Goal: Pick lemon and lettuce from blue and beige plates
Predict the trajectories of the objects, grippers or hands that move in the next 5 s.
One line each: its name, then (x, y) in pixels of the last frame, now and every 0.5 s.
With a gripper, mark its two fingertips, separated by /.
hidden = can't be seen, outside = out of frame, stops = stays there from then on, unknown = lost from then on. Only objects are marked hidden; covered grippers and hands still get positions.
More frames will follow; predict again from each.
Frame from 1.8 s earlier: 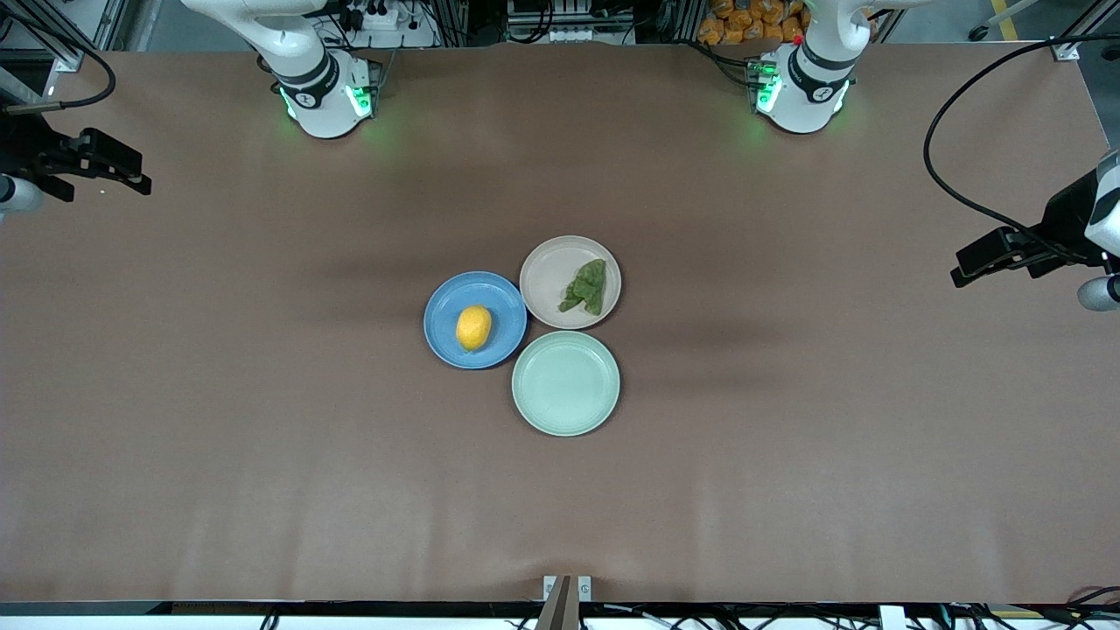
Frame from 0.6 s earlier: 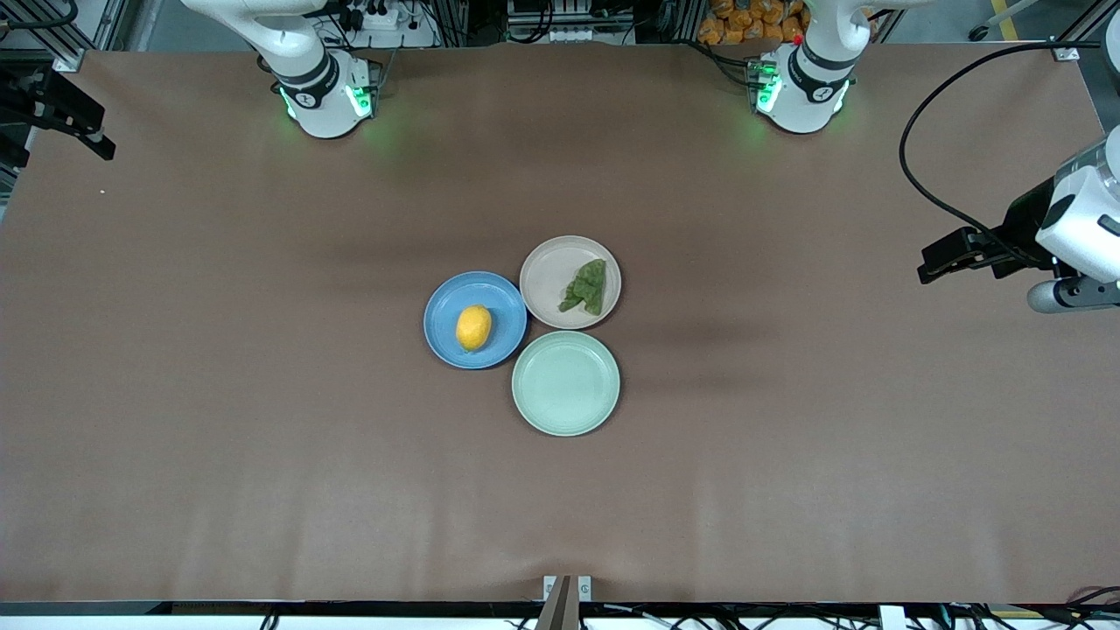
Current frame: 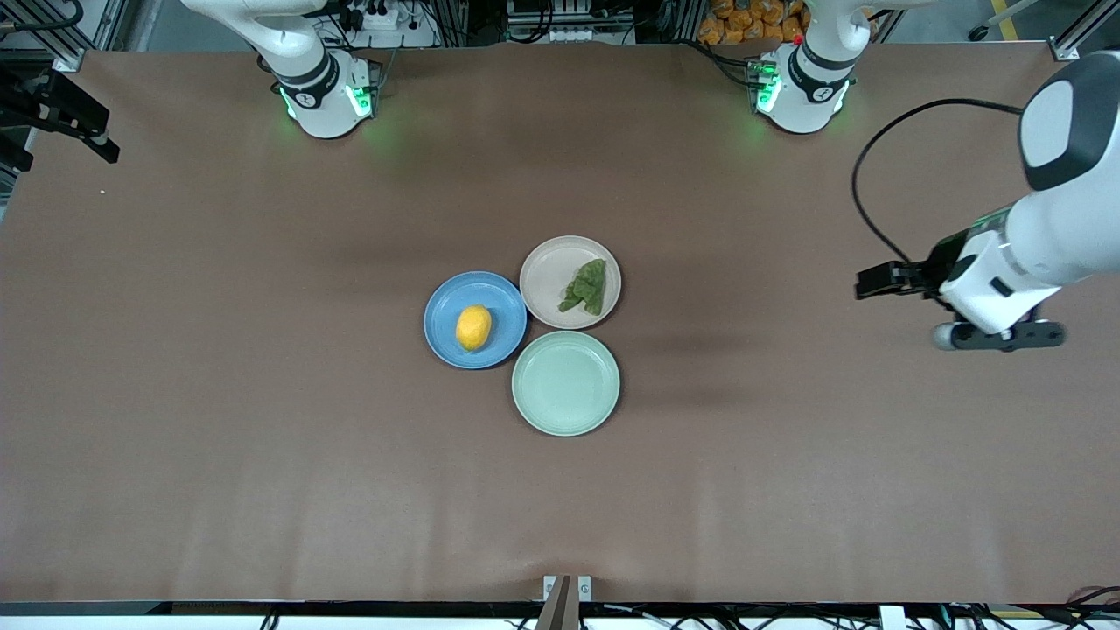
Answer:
robot's left gripper: (858, 294)/(918, 293) (770, 306)/(827, 307) (684, 298)/(739, 301) (619, 291)/(672, 292) (574, 287)/(621, 288) (559, 285)/(604, 283) (556, 283)/(599, 281) (557, 282)/(598, 280) (563, 284)/(593, 282) (576, 287)/(580, 287) (604, 300)/(606, 299)
robot's right gripper: (34, 165)/(114, 157) (39, 166)/(118, 159) (47, 170)/(126, 161) (99, 193)/(174, 184) (147, 210)/(218, 203) (201, 235)/(269, 232) (296, 258)/(358, 262) (395, 302)/(448, 310) (433, 308)/(480, 319) (457, 315)/(501, 323) (453, 318)/(498, 324)

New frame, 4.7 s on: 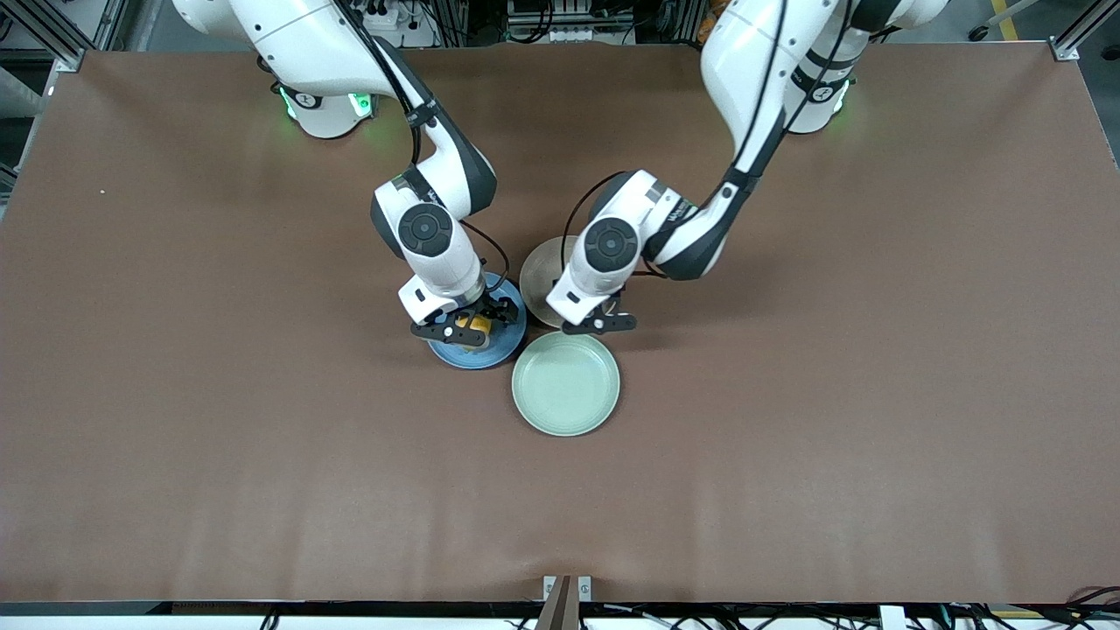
yellow lemon: (473, 327) (458, 334) (443, 341) (371, 349) (251, 357) (242, 361) (264, 365) stops
green lettuce leaf: hidden hidden (765, 347) (778, 348) (804, 351) (804, 351) (799, 350) stops
robot's left gripper: (581, 293)/(583, 293) (636, 308)/(638, 307) (720, 331)/(722, 330) (784, 344)/(786, 343) (805, 348)/(807, 347) (802, 349)/(813, 346) (800, 361)/(839, 350) (839, 378)/(889, 369) (875, 372)/(932, 364) (903, 327)/(967, 320) (918, 271)/(987, 264)
robot's right gripper: (458, 315)/(503, 322) (453, 319)/(495, 324) (446, 331)/(476, 336) (339, 335)/(374, 338) (220, 349)/(255, 347) (233, 354)/(265, 351) (251, 359)/(282, 356) (232, 348)/(279, 343) (164, 322)/(221, 317) (110, 312)/(175, 305) (53, 287)/(126, 281)

